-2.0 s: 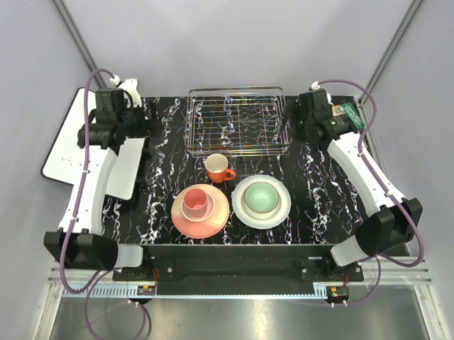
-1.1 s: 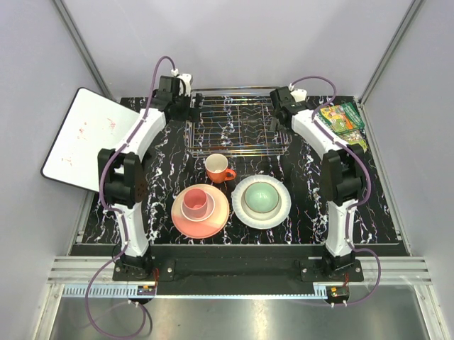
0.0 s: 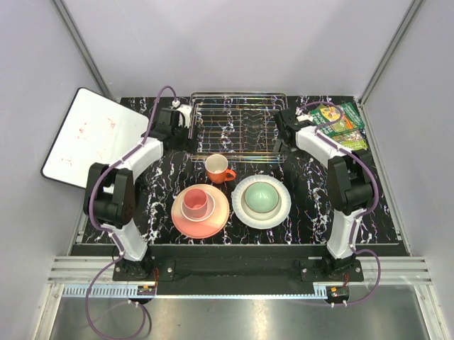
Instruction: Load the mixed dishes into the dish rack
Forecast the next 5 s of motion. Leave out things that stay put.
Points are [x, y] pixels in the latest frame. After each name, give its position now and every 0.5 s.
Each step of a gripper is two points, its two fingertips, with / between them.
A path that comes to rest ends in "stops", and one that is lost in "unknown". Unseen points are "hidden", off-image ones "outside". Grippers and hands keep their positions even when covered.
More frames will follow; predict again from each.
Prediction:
green bowl: [261, 198] [261, 198] [261, 198] [261, 198] [260, 197] [258, 193] [266, 169] [278, 126] [286, 115] [278, 113] [275, 115]
pink cup: [196, 202] [196, 202] [196, 202] [196, 202] [196, 202] [196, 202] [195, 201] [190, 194] [178, 177] [166, 180] [166, 188]
robot's left gripper: [175, 142]/[196, 147] [172, 143]/[194, 148] [169, 121]/[192, 127] [161, 143]/[184, 153] [167, 182]/[187, 194] [175, 183]/[194, 195] [188, 194]/[190, 195] [189, 177]/[189, 177] [170, 166]/[170, 166] [157, 171]/[157, 171] [159, 181]/[159, 181]
robot's right gripper: [284, 154]/[304, 160] [285, 143]/[306, 151] [276, 179]/[296, 185] [271, 192]/[287, 197] [271, 199]/[277, 201] [271, 199]/[271, 199] [279, 173]/[279, 173] [303, 119]/[303, 119] [293, 115]/[293, 115] [285, 111]/[285, 111] [272, 116]/[281, 112]

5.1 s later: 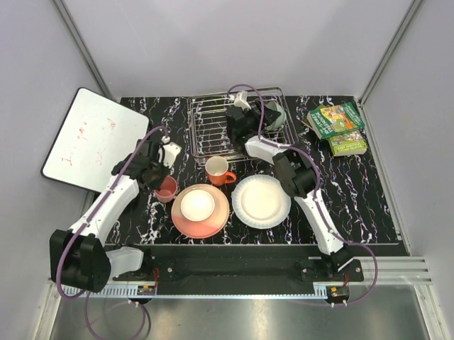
wire dish rack: [240, 125] [239, 126] [239, 127] [239, 127] [239, 127] [239, 127] [240, 126] [241, 126] [239, 129] [241, 136] [241, 136]
green bowl: [275, 115] [272, 115] [272, 115] [272, 115] [272, 115] [272, 115] [272, 115] [272, 115] [272, 118] hidden [279, 128]
orange bowl with white interior: [198, 205] [198, 205] [198, 205] [198, 205] [198, 205] [198, 205] [199, 207] [209, 194] [259, 154] [275, 142] [278, 152]
robot's left gripper: [159, 182]/[159, 182] [156, 182]/[158, 182] [141, 177]/[162, 187] [141, 147]/[164, 156] [171, 132]/[190, 139] [176, 135]/[195, 141] [183, 141]/[201, 147] [186, 145]/[198, 149] [189, 147]/[196, 150] [186, 150]/[195, 156] [183, 148]/[198, 157]
robot's right gripper: [269, 118]/[280, 112] [238, 129]/[260, 121] [237, 178]/[258, 172] [218, 194]/[234, 190] [211, 204]/[224, 199] [207, 206]/[216, 202] [212, 204]/[212, 204] [223, 190]/[223, 190] [275, 146]/[276, 146] [291, 134]/[292, 133] [294, 145]/[294, 145]

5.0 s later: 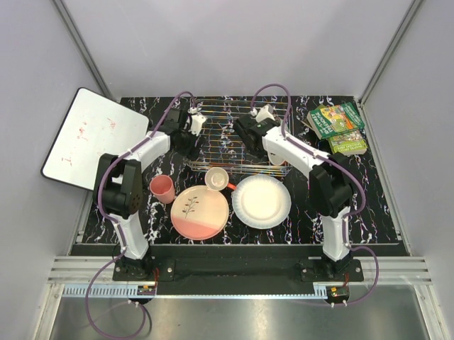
orange mug: [219, 180] [219, 180] [219, 180] [219, 180] [219, 180] [219, 180] [218, 179] [231, 185] [235, 185] stops
white plate: [261, 202] [261, 202] [261, 202] [261, 202] [261, 202] [261, 202] [261, 200] [268, 206] [269, 184] [267, 140] [260, 99]
robot's left gripper: [183, 149]/[198, 157] [182, 136]/[198, 144] [178, 133]/[195, 143] [177, 136]/[194, 145] [175, 137]/[192, 146] [172, 137]/[189, 147] [171, 139]/[188, 149] [171, 140]/[188, 149] [171, 140]/[188, 149] [170, 140]/[187, 149] [171, 143]/[188, 152]
robot's right gripper: [294, 144]/[295, 144] [286, 152]/[297, 146] [281, 160]/[305, 160] [268, 208]/[290, 212] [273, 204]/[292, 216] [275, 195]/[283, 205] [275, 200]/[277, 201] [288, 209]/[289, 210] [289, 200]/[291, 201] [284, 130]/[286, 130] [271, 84]/[273, 83]

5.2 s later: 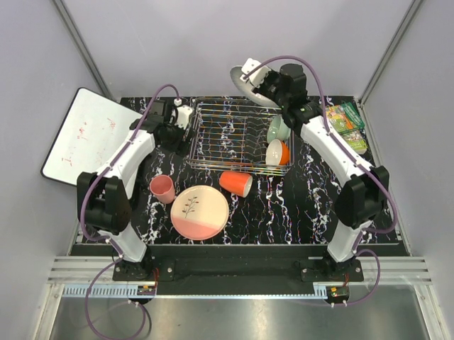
wire dish rack: [241, 135] [241, 135] [241, 135] [240, 135] [239, 134] [239, 134] [239, 133] [238, 133] [235, 131] [231, 130] [230, 129]
green bowl: [279, 129] [279, 129] [279, 129] [278, 129] [277, 129] hidden hidden [275, 128] [272, 126] [267, 123] [264, 121]
orange bowl with white interior: [277, 153] [277, 153] [277, 153] [277, 153] [276, 152] [275, 152] [275, 152] [275, 151] [272, 147] [269, 143] [267, 141]
white plate: [257, 87] [262, 98] [264, 104] [261, 106] [257, 106] [255, 107] [254, 106] [253, 106] [249, 103] [245, 100] [242, 98]
robot's left gripper: [171, 145]/[188, 153] [171, 145]/[188, 152] [173, 141]/[189, 147] [176, 137]/[192, 142] [175, 138]/[191, 142] [175, 138]/[191, 142] [175, 143]/[191, 148] [174, 149]/[190, 154] [175, 148]/[190, 153] [178, 149]/[187, 153] [176, 146]/[184, 152]
robot's right gripper: [263, 75]/[264, 74] [264, 90]/[265, 88] [264, 91]/[264, 89] [262, 98]/[262, 97] [252, 102]/[252, 100] [249, 108]/[250, 105] [251, 106]/[252, 102] [252, 94]/[256, 87] [248, 90]/[253, 83] [247, 88]/[253, 81] [246, 86]/[253, 79]

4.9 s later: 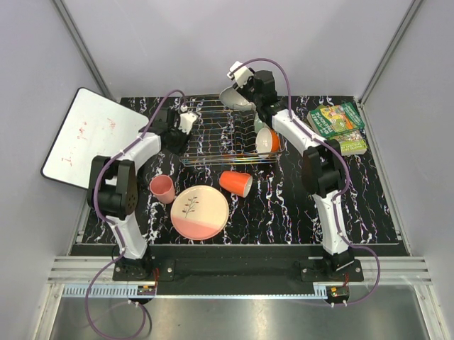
wire dish rack: [230, 129] [229, 128] [230, 129] [241, 134] [246, 139] stops
green bowl: [265, 121] [264, 120] [264, 120] hidden [284, 135] stops
pink cup: [162, 189] [162, 189] [162, 189] [162, 189] [162, 189] [162, 189] [162, 189] [162, 189] [164, 186] [167, 177] [169, 171]
orange bowl with white interior: [267, 142] [267, 141] [267, 141] [278, 151] [283, 159] stops
white plate: [243, 98] [242, 96] [243, 99] [254, 109] [262, 113] stops
robot's left gripper: [176, 147]/[184, 152] [176, 145]/[184, 151] [177, 145]/[184, 151] [185, 146]/[192, 153] [189, 147]/[197, 155] [181, 131]/[197, 146] [169, 156]/[185, 174] [152, 211]/[161, 227] [157, 208]/[165, 220] [163, 196]/[171, 207] [157, 190]/[168, 204]
robot's right gripper: [246, 86]/[253, 79] [246, 83]/[253, 76] [250, 91]/[257, 85] [256, 104]/[267, 96] [255, 110]/[275, 97] [260, 117]/[285, 110] [259, 179]/[276, 177] [254, 187]/[271, 183] [251, 202]/[267, 197] [248, 207]/[263, 201] [245, 212]/[261, 204]

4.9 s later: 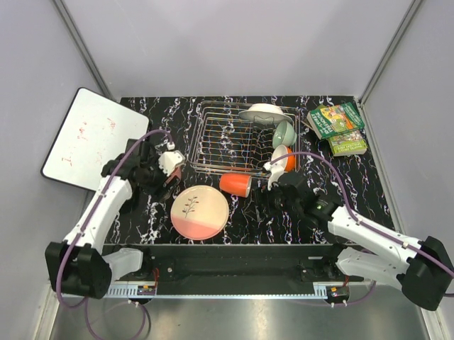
pink and cream plate: [199, 212] [199, 212] [199, 212] [203, 215] [207, 220] [207, 221] [207, 222] [207, 226] stops
robot's left gripper: [157, 182]/[169, 196] [159, 206]/[171, 219] [168, 201]/[180, 211] [177, 203]/[185, 212] [183, 207]/[184, 208] [186, 206]/[187, 207] [185, 205]/[191, 212] [191, 205]/[191, 206] [193, 203]/[193, 203] [194, 200]/[194, 200] [196, 200]/[196, 200]
robot's right gripper: [245, 212]/[261, 204] [243, 219]/[258, 211] [242, 220]/[256, 211] [240, 221]/[255, 212] [241, 224]/[255, 215] [240, 224]/[254, 215] [239, 223]/[253, 215] [239, 223]/[253, 215] [229, 219]/[243, 208] [225, 221]/[237, 210] [221, 221]/[228, 212]

